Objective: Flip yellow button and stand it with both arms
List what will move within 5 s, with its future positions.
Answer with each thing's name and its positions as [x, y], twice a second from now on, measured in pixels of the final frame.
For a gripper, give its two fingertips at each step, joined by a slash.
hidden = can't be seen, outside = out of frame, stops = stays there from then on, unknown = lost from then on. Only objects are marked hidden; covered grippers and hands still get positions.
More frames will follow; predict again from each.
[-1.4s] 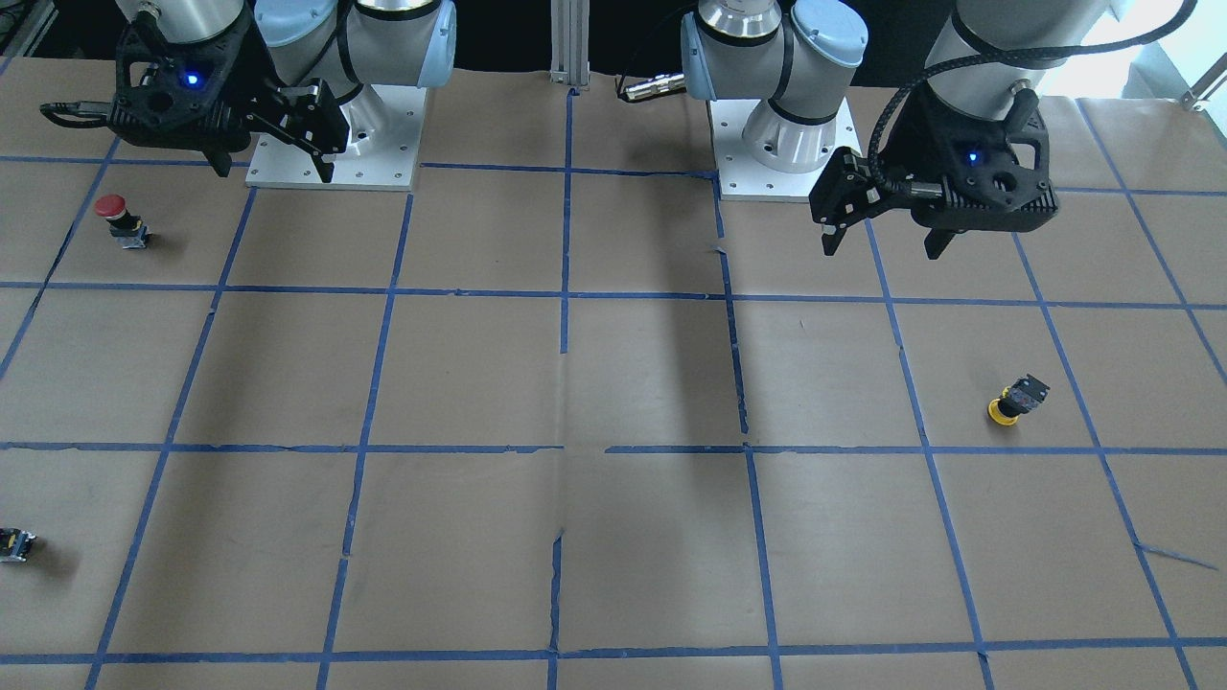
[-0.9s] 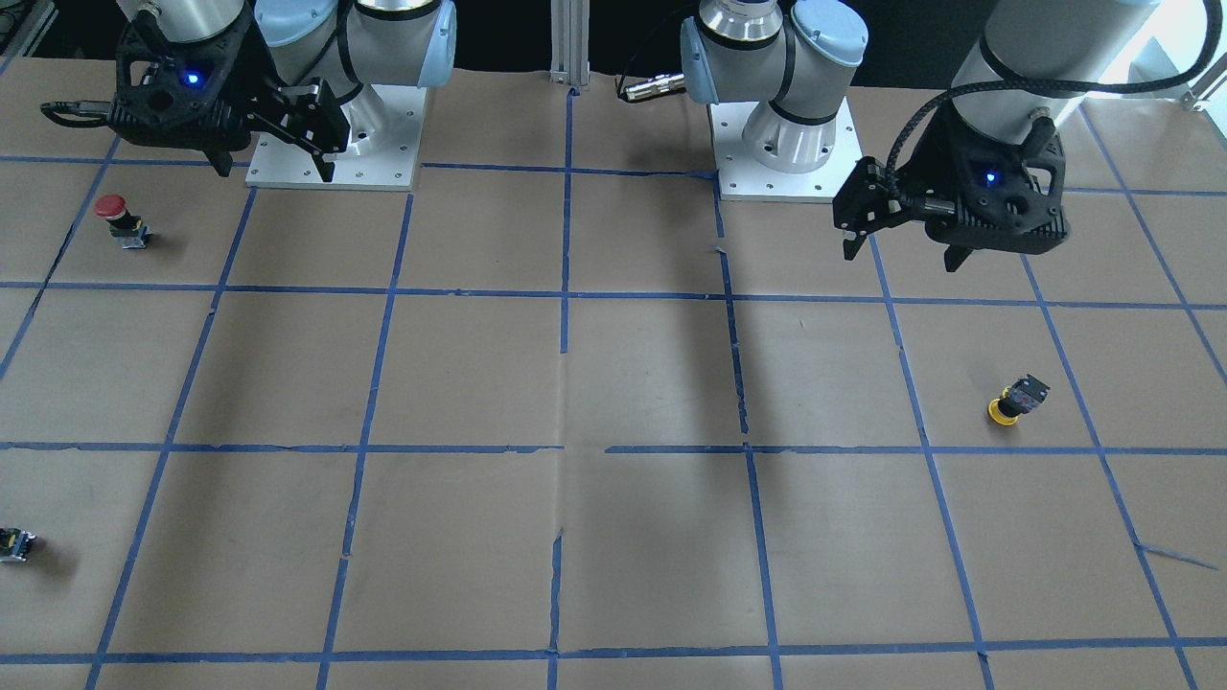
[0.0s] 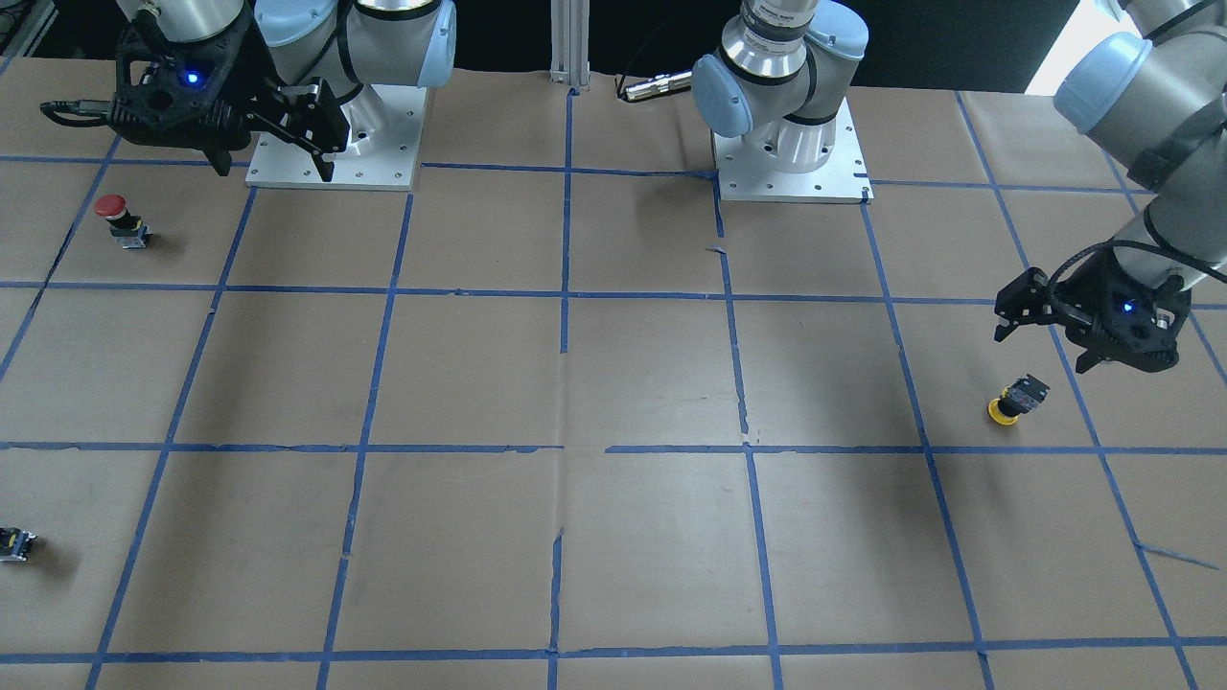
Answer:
yellow push button: [1018, 401] [1018, 401] [1018, 401] [1017, 403] [1017, 406] [970, 397] [863, 370] [738, 279] [614, 189] [564, 143] [542, 116]
robot's left gripper: [1073, 365]/[998, 336] [1083, 396]/[1016, 362] [1066, 409]/[1003, 374] [1049, 414]/[992, 379] [1037, 414]/[1010, 397] [1003, 405]/[976, 386] [877, 376]/[853, 357] [738, 308]/[718, 285] [615, 207]/[602, 175] [535, 115]/[530, 74] [524, 103]/[522, 61]
robot's right gripper: [324, 175]/[231, 170] [324, 175]/[230, 169] [324, 175]/[230, 169] [324, 176]/[230, 170] [324, 176]/[230, 170] [327, 171]/[234, 166] [341, 155]/[251, 151] [364, 162]/[290, 152] [356, 169]/[308, 159] [380, 156]/[361, 141] [411, 98]/[405, 88]

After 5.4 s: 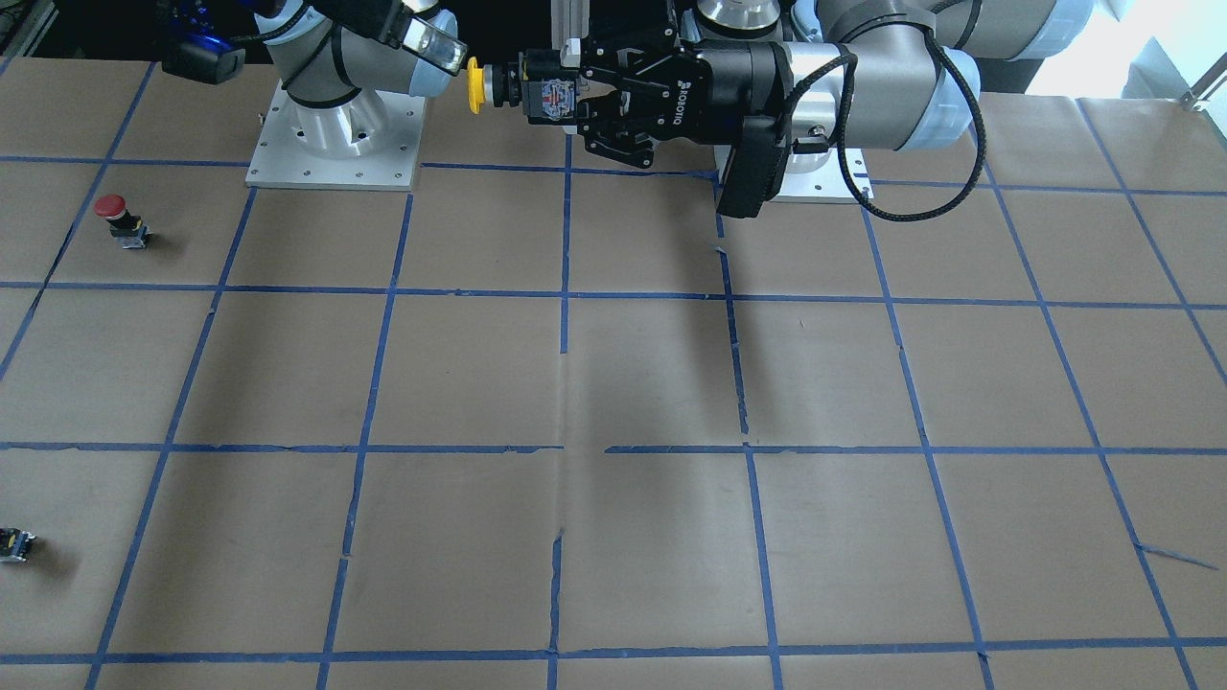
yellow push button: [523, 92] [523, 92] [523, 92] [521, 91] [518, 89] [466, 122] [393, 170] [322, 205] [252, 235] [184, 260] [117, 284]
robot's left gripper: [524, 107]/[522, 66] [524, 106]/[522, 64] [524, 105]/[522, 63] [523, 103]/[521, 60] [530, 117]/[526, 51] [552, 140]/[541, 62] [645, 226]/[622, 167] [743, 330]/[691, 304] [877, 338]/[792, 330] [918, 285]/[824, 276] [915, 291]/[822, 283]
robot's right gripper: [467, 64]/[459, 55] [485, 81]/[474, 64] [491, 85]/[482, 70] [496, 85]/[490, 76] [493, 87]/[488, 78] [466, 110]/[461, 100] [369, 167]/[360, 158] [300, 192]/[273, 192] [229, 236]/[197, 244] [174, 252]/[142, 270] [121, 268]/[91, 291]

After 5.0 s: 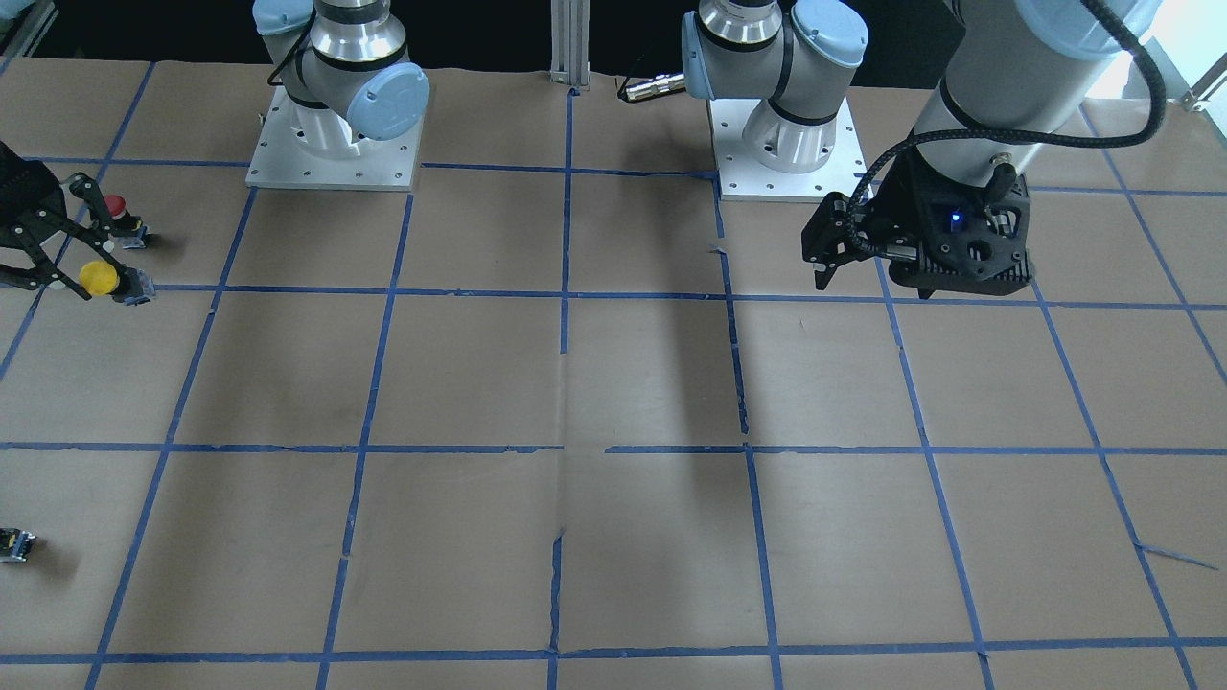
yellow push button: [117, 284] [88, 323] [67, 351] [67, 353] [67, 355] stops
robot's right gripper: [121, 268]/[91, 291] [86, 318]/[59, 342] [67, 337]/[41, 361] [58, 332]/[34, 355] [62, 341]/[38, 363] [66, 337]/[33, 367] [64, 316]/[4, 367] [62, 283]/outside [100, 232]/[14, 269] [178, 203]/[91, 215] [279, 174]/[190, 169]

